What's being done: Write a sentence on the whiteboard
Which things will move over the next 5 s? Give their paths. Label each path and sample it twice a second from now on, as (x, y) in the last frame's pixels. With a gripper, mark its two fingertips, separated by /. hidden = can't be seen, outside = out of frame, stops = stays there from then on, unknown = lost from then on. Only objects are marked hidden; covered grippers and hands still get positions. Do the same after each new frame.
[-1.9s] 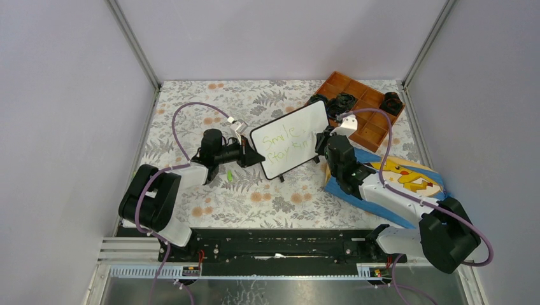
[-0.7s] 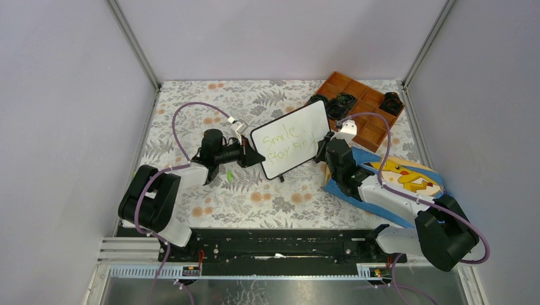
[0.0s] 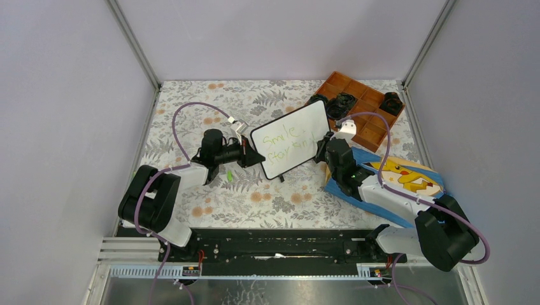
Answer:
robot's right gripper: (320, 142)/(322, 142) (317, 142)/(319, 142) (317, 144)/(319, 144) (322, 147)/(324, 147) (320, 142)/(323, 142) (321, 140)/(323, 140) (324, 137)/(326, 137) (307, 145)/(309, 145) (307, 144)/(309, 145) stops

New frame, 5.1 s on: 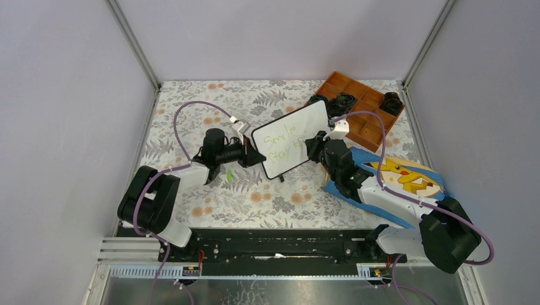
white marker pen: (315, 146) (319, 144) (333, 148) (337, 150) (336, 150) (336, 150) (336, 151) (340, 145) (346, 145) (348, 147) (343, 146)
robot's left gripper: (265, 157)/(265, 157) (265, 157)/(266, 157) (266, 157)/(266, 157) (266, 157)/(266, 157) (266, 157)/(266, 157) (266, 157)/(266, 157) (266, 157)/(266, 157) (266, 157)/(266, 157) (261, 158)/(265, 160) (246, 158)/(260, 163) (219, 148)/(240, 148)
robot's right gripper: (307, 140)/(309, 140) (311, 141)/(313, 141) (331, 142)/(333, 143) (332, 144)/(334, 145) (330, 144)/(332, 145) (330, 144)/(331, 145) (330, 146)/(332, 146) (335, 134)/(337, 135) (340, 137)/(342, 138) (342, 140)/(344, 141) (341, 142)/(343, 142)

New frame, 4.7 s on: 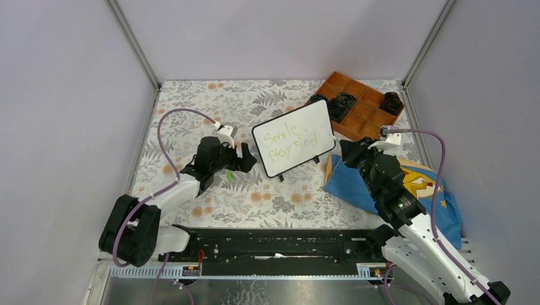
white marker pen: (348, 147) (338, 146) (332, 148) (332, 149) (332, 149) (332, 149) (332, 150) (332, 151) (334, 149) (322, 136) (283, 133)
green marker cap: (229, 176) (229, 176) (229, 176) (229, 176) (229, 176) (229, 176) (228, 177) (227, 178) (223, 174) (217, 151) (224, 114)
robot's left gripper: (238, 155)/(256, 159) (204, 151)/(226, 146) (214, 172)/(234, 166) (217, 177)/(237, 171) (220, 174)/(230, 172) (221, 174)/(229, 172) (222, 176)/(231, 173) (223, 176)/(228, 174) (224, 176)/(226, 175) (212, 145)/(213, 144) (224, 108)/(225, 107)
robot's right gripper: (342, 141)/(344, 141) (334, 142)/(336, 142) (324, 145)/(326, 145) (330, 147)/(332, 147) (331, 147)/(333, 147) (331, 148)/(333, 148) (331, 148)/(333, 148) (332, 149)/(334, 148) (332, 149)/(334, 149) (329, 129)/(331, 129) (273, 130)/(275, 128)

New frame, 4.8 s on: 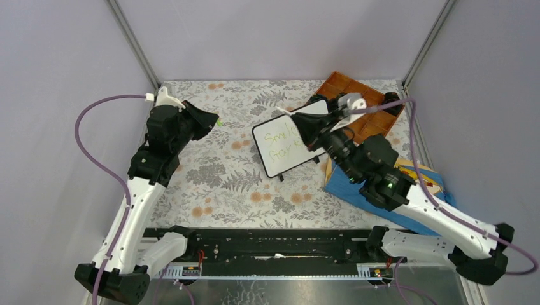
white marker pen: (295, 117) (265, 157) (263, 157) (260, 151) (258, 148) stops
green marker cap: (219, 121) (233, 104) (237, 107) (239, 113) stops
robot's left gripper: (216, 117)/(217, 116) (230, 97)/(231, 96) (237, 104)/(237, 103) (239, 109)/(239, 108) stops
robot's right gripper: (294, 114)/(296, 113) (266, 158)/(269, 155) (262, 163)/(265, 161) (260, 148)/(264, 147) (257, 149)/(260, 147) stops

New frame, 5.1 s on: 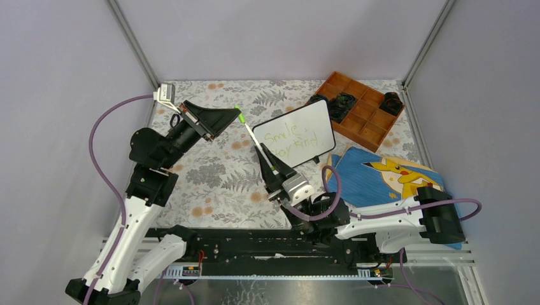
white marker pen: (258, 145) (258, 144) (257, 142) (255, 137) (255, 132) (255, 132) (253, 133) (253, 132) (259, 133) (266, 135) (265, 137)
green marker cap: (240, 115) (240, 115) (241, 115) (240, 109) (240, 104) (240, 104) (238, 105) (237, 104) (243, 106) (249, 111) (248, 114)
robot's left gripper: (240, 110)/(240, 109) (241, 110)/(241, 110) (241, 111)/(241, 110) (240, 106)/(240, 106) (241, 101)/(240, 101) (240, 101)/(240, 100) (239, 103)/(239, 103) (246, 110)/(243, 109) (245, 112)/(241, 109) (247, 102)/(245, 101) (248, 103)/(247, 102)
robot's right gripper: (257, 145)/(260, 143) (256, 144)/(260, 142) (256, 140)/(259, 138) (253, 136)/(256, 134) (253, 130)/(256, 129) (253, 129)/(257, 128) (248, 129)/(252, 127) (248, 126)/(252, 125) (258, 129)/(261, 127) (262, 133)/(265, 131) (261, 133)/(264, 132)

